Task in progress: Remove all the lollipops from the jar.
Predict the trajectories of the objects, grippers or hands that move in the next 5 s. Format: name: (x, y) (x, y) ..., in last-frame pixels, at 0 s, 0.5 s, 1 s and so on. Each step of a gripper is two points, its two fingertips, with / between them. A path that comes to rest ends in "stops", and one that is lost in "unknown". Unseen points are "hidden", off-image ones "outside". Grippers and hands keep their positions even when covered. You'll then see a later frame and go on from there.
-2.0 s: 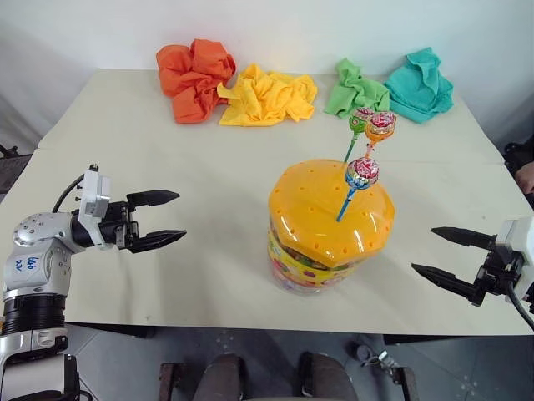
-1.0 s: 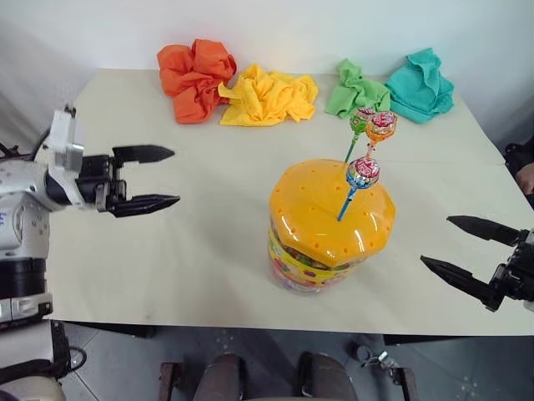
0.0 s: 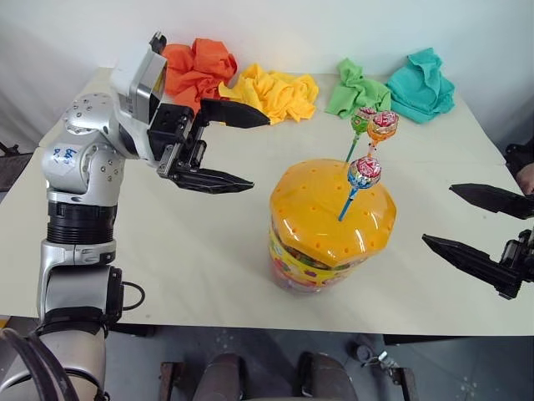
blue lollipop: (360, 185) (362, 184) (364, 183) (366, 183) (366, 168) (342, 110) (287, 95) (236, 200) (263, 211) (271, 201) (270, 201)
left gripper: (270, 121)/(255, 185) (302, 134)/(282, 196) (342, 151)/(316, 210) (372, 166)/(348, 221) (377, 171)/(364, 196) (349, 115)/(350, 122) (293, 99)/(295, 104) (239, 200)/(240, 205) (221, 201)/(230, 219) (233, 132)/(234, 166) (230, 150)/(222, 191)
right gripper: (449, 188)/(422, 236) (448, 189)/(421, 236) (447, 193)/(420, 238) (446, 193)/(419, 239) (444, 181)/(418, 233) (446, 175)/(419, 227) (445, 181)/(420, 233) (438, 198)/(419, 251) (446, 193)/(426, 245) (444, 151)/(419, 201) (375, 135)/(358, 180)

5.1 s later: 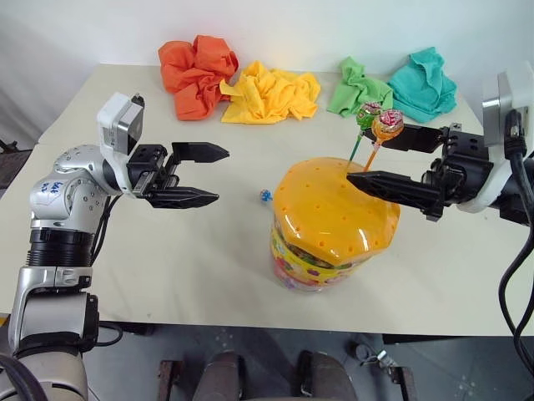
orange lollipop: (385, 135) (403, 101) (438, 89) (477, 196) (421, 257) (397, 249) stops
green lollipop: (365, 125) (365, 125) (365, 125) (365, 125) (365, 125) (365, 125) (365, 125) (365, 125) (362, 121) (405, 104) (455, 178)
left gripper: (229, 154)/(219, 196) (237, 152)/(224, 198) (241, 153)/(226, 199) (225, 153)/(215, 199) (203, 135)/(196, 184) (196, 136)/(189, 184) (186, 138)/(180, 184) (187, 148)/(181, 194) (189, 148)/(182, 196) (198, 144)/(191, 192) (212, 142)/(204, 187)
right gripper: (361, 132)/(346, 176) (375, 105)/(367, 126) (405, 100)/(402, 107) (454, 201)/(452, 204) (416, 261)/(408, 265) (434, 230)/(408, 246) (431, 168)/(402, 197) (368, 124)/(350, 157) (339, 124)/(337, 133) (382, 107)/(379, 112) (436, 180)/(434, 182)

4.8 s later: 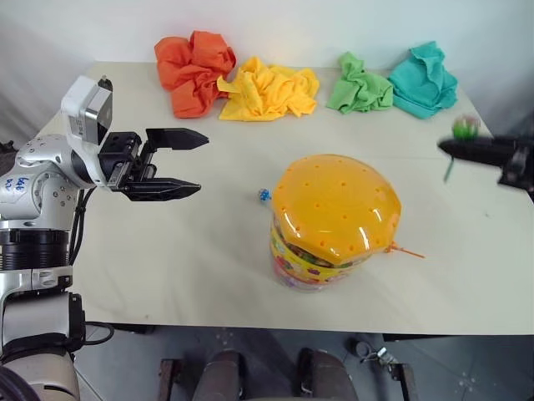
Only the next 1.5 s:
green lollipop: (462, 140) (443, 236) (390, 223) (388, 224)
left gripper: (209, 140)/(201, 187) (215, 145)/(208, 187) (209, 147)/(203, 189) (204, 159)/(199, 196)
right gripper: (440, 143)/(438, 145) (430, 235)/(427, 237) (435, 224)/(409, 240) (415, 198)/(407, 246)

